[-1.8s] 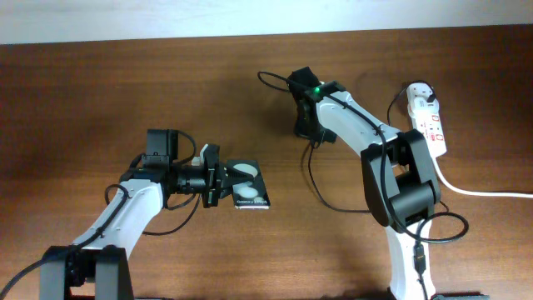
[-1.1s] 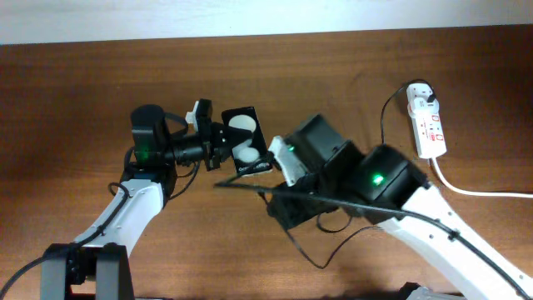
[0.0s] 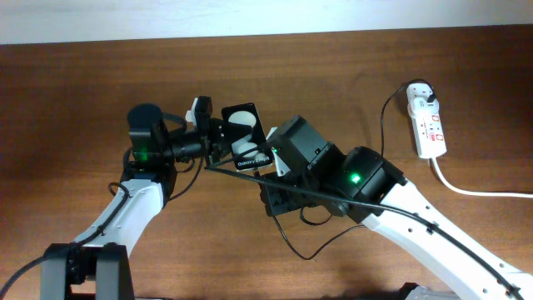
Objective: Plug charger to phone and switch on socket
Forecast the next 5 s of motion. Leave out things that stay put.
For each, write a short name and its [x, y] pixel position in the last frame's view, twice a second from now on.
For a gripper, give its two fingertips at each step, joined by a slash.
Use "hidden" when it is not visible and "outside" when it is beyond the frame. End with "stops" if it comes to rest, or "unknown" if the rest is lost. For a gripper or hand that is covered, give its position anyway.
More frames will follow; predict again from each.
black Galaxy smartphone: [247, 137] [244, 133] [245, 135] [243, 132] [241, 129] [240, 129] [240, 129] [267, 138] [292, 141] [294, 144] [289, 150]
black charger cable: [350, 192] [351, 193] [350, 192] [348, 191] [347, 190] [345, 189] [344, 189] [355, 194] [364, 197] stops
robot's left gripper: [251, 132]/[251, 131] [248, 128]/[248, 128] [249, 130]/[249, 130] [249, 131]/[249, 130] [248, 125]/[248, 125] [253, 131]/[253, 131] [250, 126]/[250, 126] [266, 140]/[266, 139] [301, 123]/[301, 123] [296, 142]/[296, 142] [285, 150]/[299, 146]
robot's right gripper: [264, 197]/[264, 197] [265, 200]/[265, 200] [263, 198]/[264, 198] [262, 198]/[262, 198] [259, 196]/[260, 196] [244, 186]/[267, 181] [252, 189]/[252, 188] [259, 208]/[302, 194] [289, 214]/[336, 200] [269, 220]/[313, 207] [314, 222]/[361, 207]

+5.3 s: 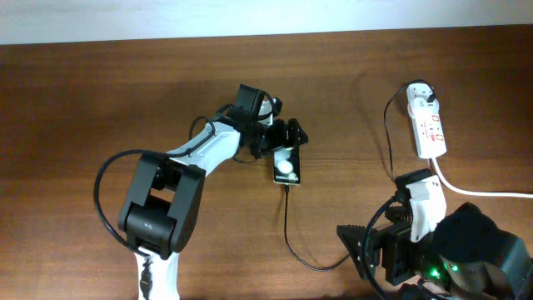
robot's left gripper: [280, 149]/[307, 140] [255, 146]/[287, 138] [134, 126]/[181, 115] [75, 271]/[134, 254] outside outside [114, 203]/[159, 191] [132, 197]/[173, 187] stops
robot's right gripper: [339, 229]/[385, 211] [339, 229]/[385, 212] [340, 229]/[386, 212] [342, 226]/[388, 210] [401, 118]/[415, 119] [500, 101]/[504, 101] outside outside outside [462, 89]/[462, 89] [448, 112]/[448, 112]

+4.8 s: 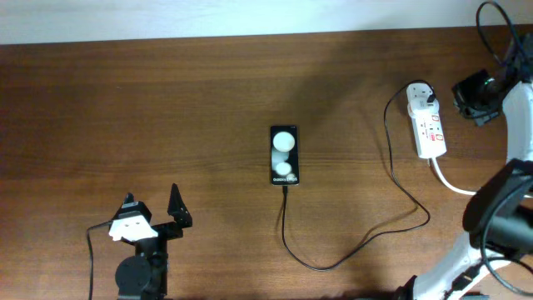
robot's right gripper: [456, 103]/[456, 103] [440, 111]/[440, 111] [432, 118]/[433, 118] [487, 146]/[487, 146] [486, 194]/[531, 241] [463, 234]/[522, 266] [394, 202]/[445, 194] [383, 174]/[427, 169] [384, 177]/[424, 181] stops

